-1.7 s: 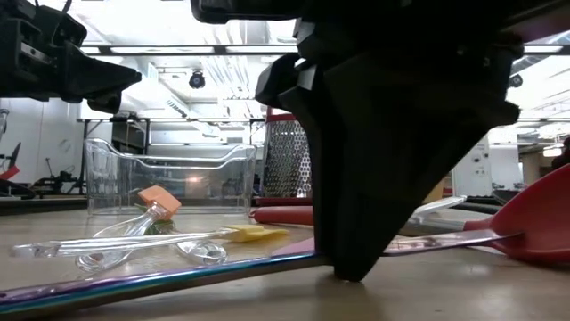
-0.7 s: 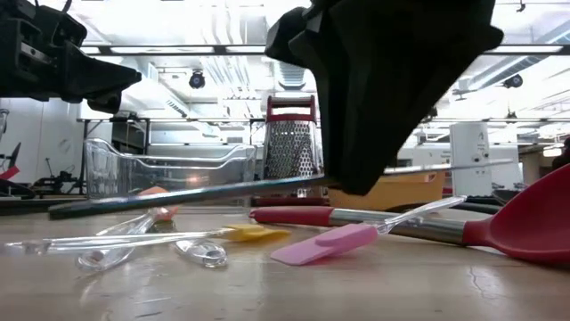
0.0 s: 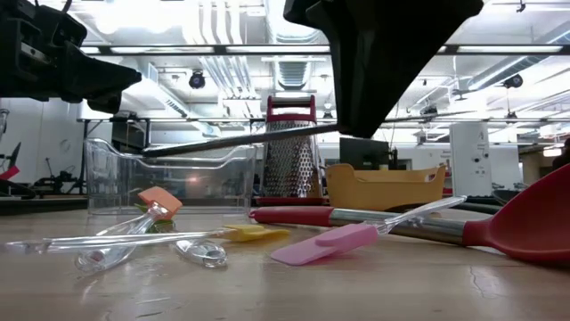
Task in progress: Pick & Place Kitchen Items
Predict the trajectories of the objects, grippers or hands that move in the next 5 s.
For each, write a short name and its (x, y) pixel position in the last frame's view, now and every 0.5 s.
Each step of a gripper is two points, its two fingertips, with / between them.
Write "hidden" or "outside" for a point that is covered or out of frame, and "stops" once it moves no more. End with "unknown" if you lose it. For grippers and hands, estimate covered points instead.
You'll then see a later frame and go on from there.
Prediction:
iridescent metal knife: (301, 132) (320, 135) (340, 137) (359, 140) (374, 112) (381, 111) (379, 122) (372, 129) (373, 152) (375, 167) hidden
robot's right gripper: (362, 131)/(355, 129) (366, 121)/(360, 119) (360, 110)/(356, 107) (383, 141)/(378, 137) (378, 113)/(376, 111) (376, 112)/(377, 110) (373, 127)/(375, 125) (366, 127)/(368, 125) (370, 155)/(372, 153) (377, 173)/(378, 171) (376, 174)/(380, 169)

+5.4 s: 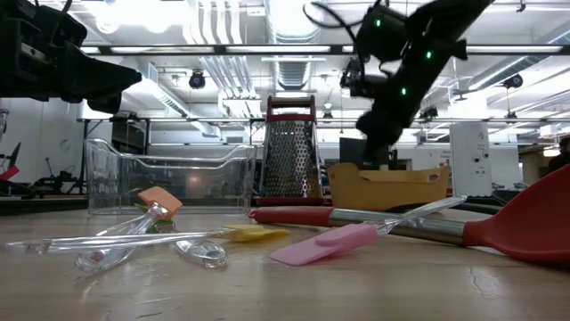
robot's left gripper: (139, 88)/(134, 86) (139, 88)/(134, 86) (139, 88)/(134, 86) (139, 88)/(134, 85) (139, 38)/(135, 32) (154, 53)/(151, 46) (177, 84)/(168, 65) (216, 79)/(213, 63) (247, 111)/(246, 99) (265, 147)/(256, 143) (295, 114)/(292, 94)
robot's right gripper: (367, 153)/(371, 149) (371, 128)/(372, 127) (352, 105)/(352, 105) (333, 78)/(333, 78) (353, 63)/(353, 63) (376, 23)/(376, 23) (368, 59)/(368, 59) (368, 55)/(368, 55) (361, 10)/(361, 10) (363, 46)/(363, 46) (365, 56)/(365, 56)

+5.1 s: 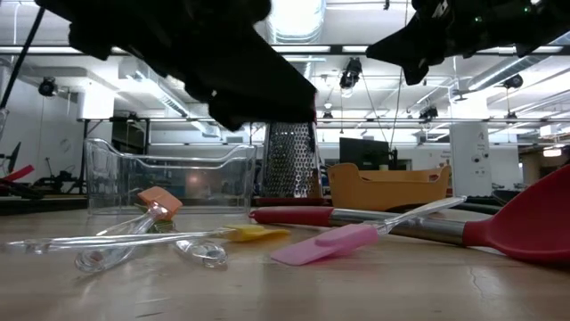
pink spatula with clear handle: (362, 233) (362, 233) (360, 234) (359, 228) (361, 215) (324, 144) (239, 96) (181, 94) (167, 140) (165, 145) (179, 181)
yellow brush with clear handle: (150, 241) (150, 241) (150, 241) (154, 240) (165, 238) (175, 236) stops
robot's left gripper: (314, 113)/(314, 92) (380, 170)/(398, 161) (395, 204)/(419, 203) (379, 221)/(395, 224) (386, 215)/(387, 215) (354, 141)/(355, 141) (248, 84)/(248, 84) (198, 101)/(198, 102) (184, 141)/(185, 142) (183, 145)/(184, 145) (182, 148)/(183, 149)

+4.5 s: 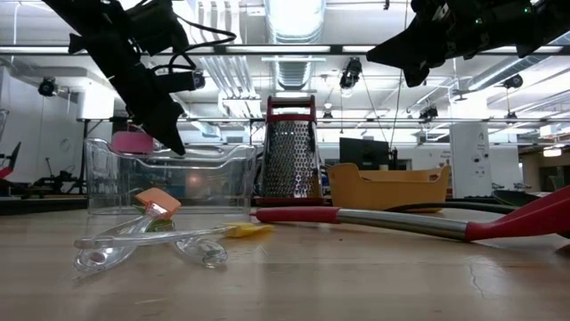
pink spatula with clear handle: (165, 145) (179, 181) (190, 210) stops
orange spatula with clear handle: (131, 229) (131, 229) (131, 229) (131, 229) (131, 229) (131, 229) (162, 222) (199, 204) (217, 140) (207, 92) (191, 117)
green spoon with clear handle: (182, 240) (182, 240) (182, 240) (182, 240) (182, 240) (182, 240) (187, 235) (194, 231) stops
yellow brush with clear handle: (175, 236) (175, 236) (175, 236) (175, 236) (175, 236) (175, 236) (250, 239) (331, 242) (349, 241) stops
robot's left gripper: (183, 145)/(184, 145) (182, 148)/(183, 149) (211, 123)/(210, 124) (185, 70)/(167, 73) (172, 156)/(146, 168) (147, 193)/(116, 212) (169, 211)/(147, 229) (177, 198)/(172, 202) (214, 147)/(212, 150) (204, 70)/(204, 72) (188, 113)/(188, 115)

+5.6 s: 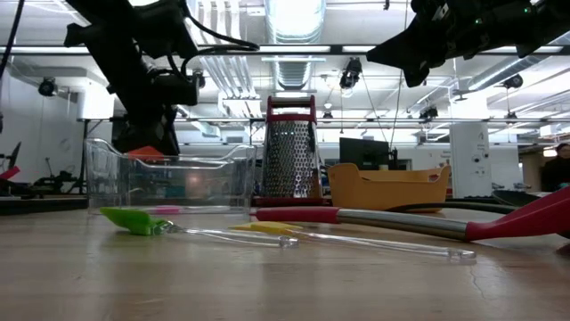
orange spatula with clear handle: (182, 154) (184, 154) (185, 209) stops
green spoon with clear handle: (195, 230) (195, 230) (195, 230) (195, 230) (195, 230) (195, 230) (197, 230) (199, 230) (216, 221) (226, 209) (222, 208)
robot's left gripper: (179, 149)/(178, 150) (184, 146)/(184, 148) (185, 142)/(185, 151) (205, 110)/(201, 116) (179, 146)/(159, 151) (163, 197)/(139, 205) (151, 202)/(123, 207) (150, 224)/(130, 232) (154, 214)/(151, 216) (167, 200)/(164, 202) (167, 198)/(165, 199)

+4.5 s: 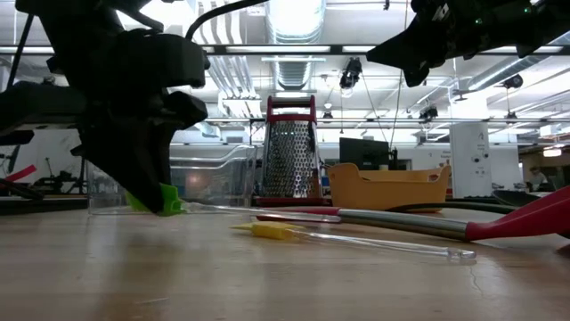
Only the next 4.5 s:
green spoon with clear handle: (226, 209) (222, 208) (222, 161) (206, 88) (188, 92) (183, 121) (185, 161) (184, 207) stops
robot's left gripper: (167, 200)/(164, 202) (167, 198)/(165, 199) (176, 154)/(174, 155) (172, 75)/(171, 76) (155, 73)/(155, 74) (157, 112)/(158, 114) (167, 138)/(169, 141) (174, 133)/(177, 141) (201, 109)/(198, 114) (230, 108)/(217, 106)

